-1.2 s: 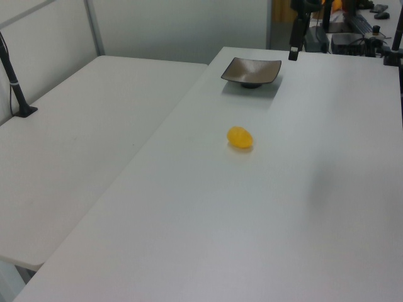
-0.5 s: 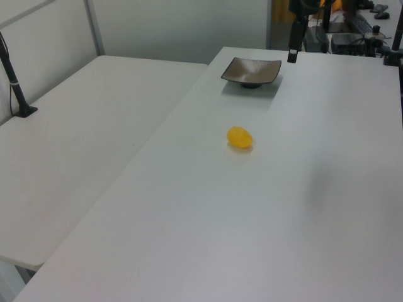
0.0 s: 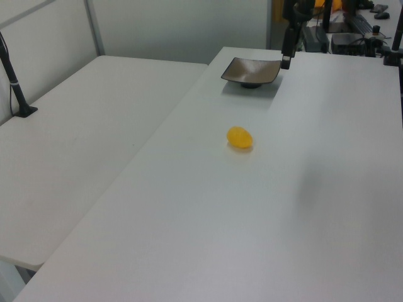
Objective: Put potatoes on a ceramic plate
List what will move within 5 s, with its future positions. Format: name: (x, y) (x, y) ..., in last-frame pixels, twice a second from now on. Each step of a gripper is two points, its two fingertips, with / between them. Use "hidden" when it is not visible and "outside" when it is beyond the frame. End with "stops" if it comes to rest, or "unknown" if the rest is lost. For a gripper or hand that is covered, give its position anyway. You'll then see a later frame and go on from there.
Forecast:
yellow potato: (240, 137) (240, 137) (240, 137) (240, 137) (240, 137) (240, 137) (241, 137) (242, 136) (242, 128) (249, 85) (266, 61)
gripper: (290, 58)/(285, 69) (266, 67)/(251, 75) (255, 84)/(235, 93) (252, 102)/(231, 111) (250, 112)/(229, 123) (250, 125)/(230, 136) (252, 132)/(233, 144) (247, 135)/(234, 143) (246, 130)/(233, 137) (253, 87)/(242, 94) (274, 51)/(269, 58)

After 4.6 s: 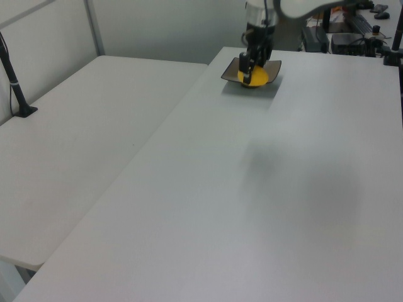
yellow potato: (253, 75) (270, 57) (280, 44) (275, 43) (265, 46) (260, 53) (255, 64) (254, 70) (252, 73) stops
gripper: (257, 76)/(247, 84) (276, 48)/(272, 55) (281, 46)/(282, 52) (274, 47)/(274, 54) (265, 44)/(262, 52) (260, 52)/(256, 61) (255, 63)/(251, 72) (257, 64)/(251, 77) (256, 55)/(249, 69) (265, 32)/(258, 45) (291, 17)/(285, 26)

